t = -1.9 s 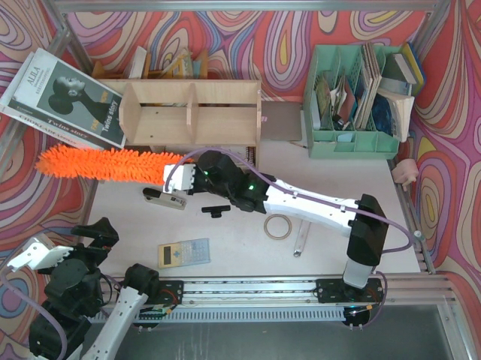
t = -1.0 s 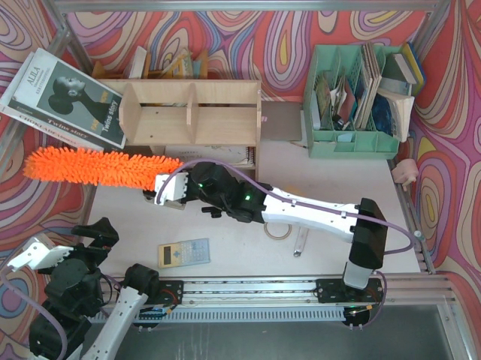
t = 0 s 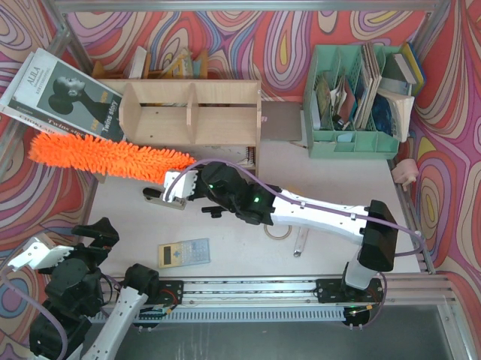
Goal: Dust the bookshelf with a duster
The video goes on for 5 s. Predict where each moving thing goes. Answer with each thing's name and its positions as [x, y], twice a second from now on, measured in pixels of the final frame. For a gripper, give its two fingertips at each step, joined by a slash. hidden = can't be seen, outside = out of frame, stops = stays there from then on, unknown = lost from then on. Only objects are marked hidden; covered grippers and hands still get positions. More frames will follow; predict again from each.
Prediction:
orange duster: [132, 161] [136, 165] [133, 160] [114, 140] [110, 143] [107, 146] [112, 147] [92, 158] [91, 160] [98, 158] [115, 151]
robot's right gripper: [193, 172]/[195, 164] [193, 169]/[194, 161] [199, 176]/[201, 168] [183, 152]/[186, 143] [160, 190]/[165, 182] [147, 205]/[154, 201] [139, 206]/[146, 202] [130, 218]/[137, 213] [133, 217]/[140, 213] [127, 223]/[134, 219] [138, 213]/[146, 210]

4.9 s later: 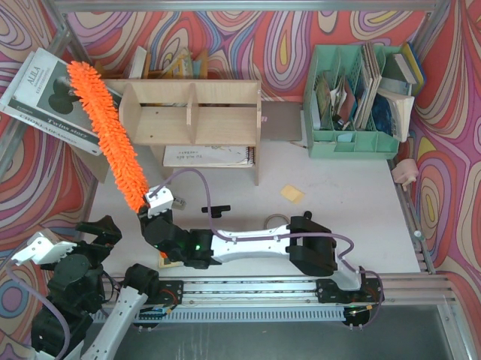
orange duster: [119, 150] [95, 158] [111, 151] [102, 151] [83, 146] [104, 134] [89, 149] [113, 154] [121, 150] [157, 152] [160, 172]
robot's right gripper: [138, 213]/[146, 210] [127, 224]/[135, 220] [133, 215]/[141, 212] [128, 217]/[136, 213] [112, 211]/[120, 207] [126, 197]/[133, 194] [121, 216]/[129, 212] [140, 221]/[147, 217] [154, 213]/[161, 209] [178, 218]/[185, 216] [176, 240]/[184, 238]

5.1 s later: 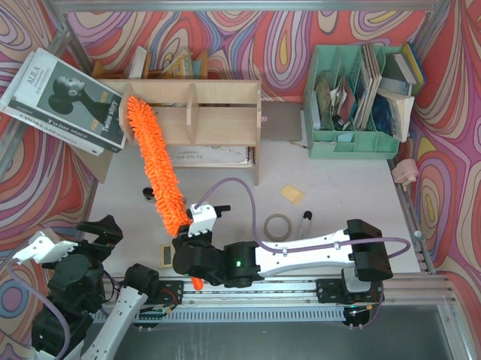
orange duster: [161, 177] [159, 177] [173, 176] [177, 176] [180, 176] [189, 170] [183, 177] [178, 183] [178, 182] [174, 181] [159, 189]
robot's right gripper: [174, 241]/[182, 239] [172, 242]/[179, 240] [183, 239]/[191, 238] [180, 239]/[188, 238] [184, 237]/[192, 236] [190, 231]/[198, 231] [174, 236]/[182, 236] [169, 246]/[176, 247] [168, 247]/[176, 248] [172, 244]/[180, 245] [160, 250]/[168, 249]

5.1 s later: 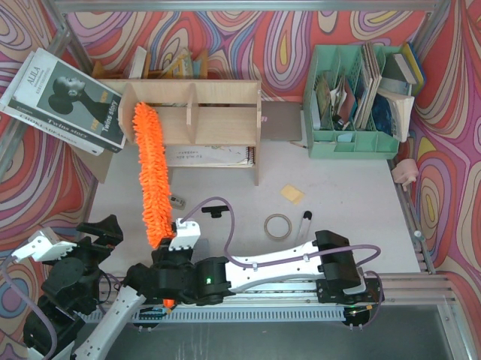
orange duster: [155, 191] [156, 189] [159, 187] [168, 183] [169, 180] [150, 180] [153, 168] [178, 170] [206, 178] [211, 179] [212, 180]
robot's right gripper: [155, 252]/[163, 252] [168, 246]/[176, 246] [156, 250]/[164, 249] [168, 242]/[176, 242] [164, 242]/[172, 242] [150, 245]/[158, 243] [152, 235]/[160, 234] [202, 222]/[209, 222] [205, 241]/[212, 241] [218, 236]/[225, 237] [209, 240]/[216, 240]

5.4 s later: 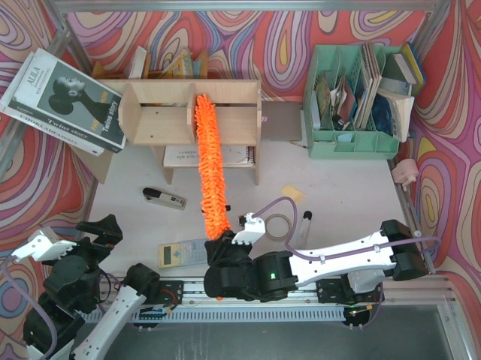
orange duster: [212, 182] [230, 178] [210, 179] [229, 176] [243, 171] [239, 162] [173, 146] [130, 147] [139, 140] [180, 116] [164, 123]
robot's right gripper: [208, 243]/[215, 244] [223, 237]/[230, 239] [200, 242]/[207, 241] [222, 236]/[229, 237] [238, 231]/[245, 233] [226, 226]/[233, 227] [181, 213]/[190, 212] [146, 207]/[155, 205] [154, 199]/[162, 197] [190, 180]/[198, 180] [160, 177]/[168, 177]

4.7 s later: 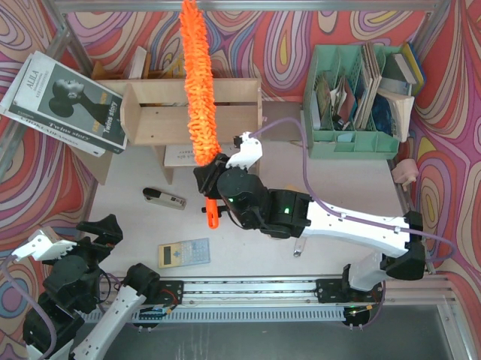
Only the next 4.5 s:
orange duster: [201, 105] [134, 137] [157, 134] [200, 119] [200, 100] [194, 95] [192, 105] [206, 120] [241, 104] [217, 108]
robot's right gripper: [195, 171]/[203, 171] [151, 194]/[158, 192] [168, 188]/[176, 187] [215, 174]/[222, 175] [190, 168]/[198, 168] [207, 163]/[215, 161] [213, 163]/[220, 159] [224, 168]/[232, 164] [251, 159]/[259, 157] [237, 160]/[245, 157]

